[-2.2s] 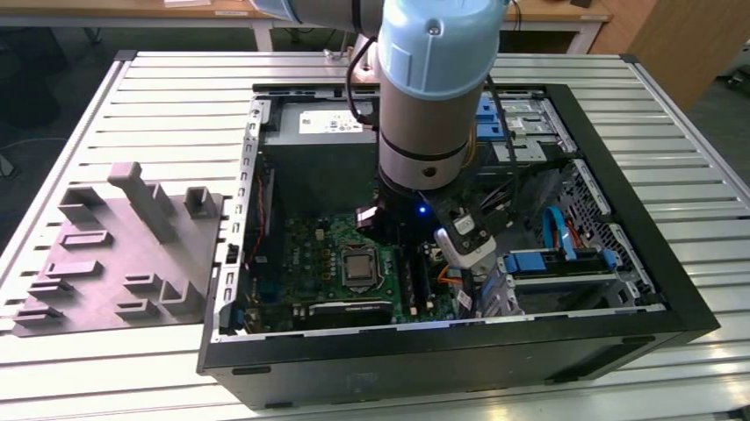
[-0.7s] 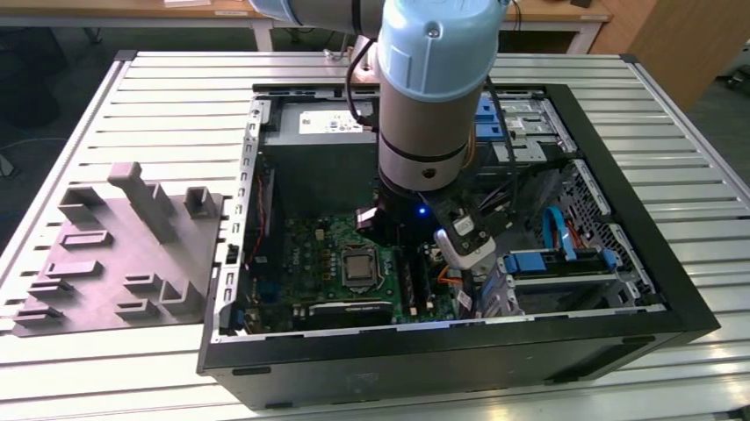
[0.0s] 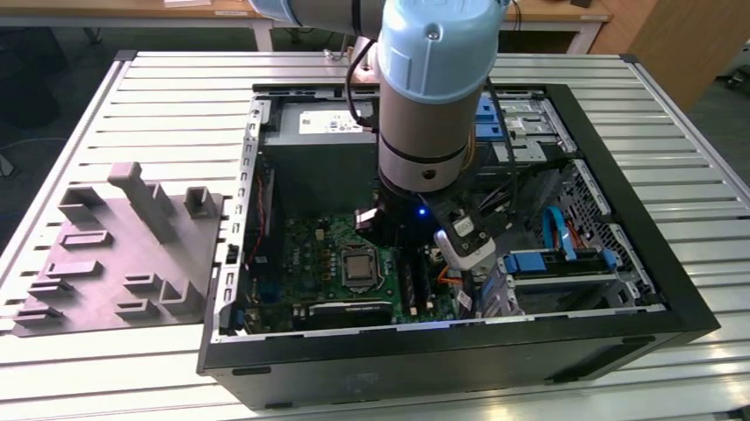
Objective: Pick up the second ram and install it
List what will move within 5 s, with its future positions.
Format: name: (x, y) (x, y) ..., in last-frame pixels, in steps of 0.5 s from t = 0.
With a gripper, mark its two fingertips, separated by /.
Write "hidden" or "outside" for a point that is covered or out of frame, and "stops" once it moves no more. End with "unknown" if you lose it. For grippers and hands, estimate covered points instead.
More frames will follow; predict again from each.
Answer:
gripper: (410, 259)/(408, 259) (415, 259)/(403, 260) (416, 254)/(404, 255) (417, 248)/(405, 249) (418, 243)/(406, 244) (418, 243)/(406, 244) (419, 242)/(406, 243) (419, 242)/(406, 242) (419, 242)/(406, 242) (419, 242)/(406, 242) (413, 242)/(412, 242)

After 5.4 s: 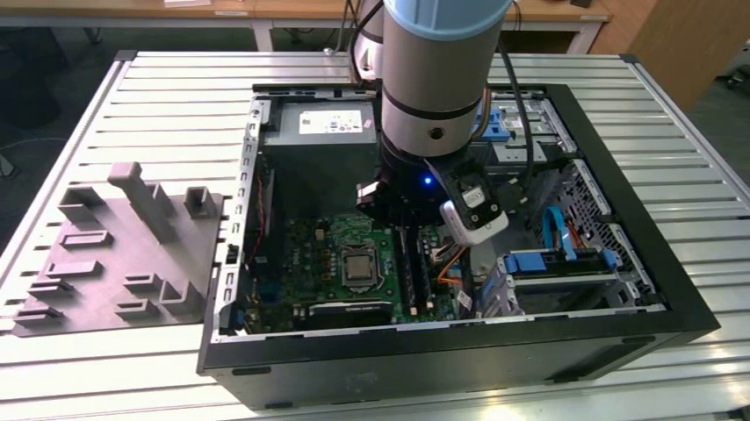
gripper: (413, 242)/(413, 242) (413, 242)/(413, 242) (412, 241)/(412, 241) (412, 238)/(411, 238) (411, 238)/(411, 238) (411, 236)/(411, 236) (411, 232)/(410, 232) (410, 228)/(410, 228) stops

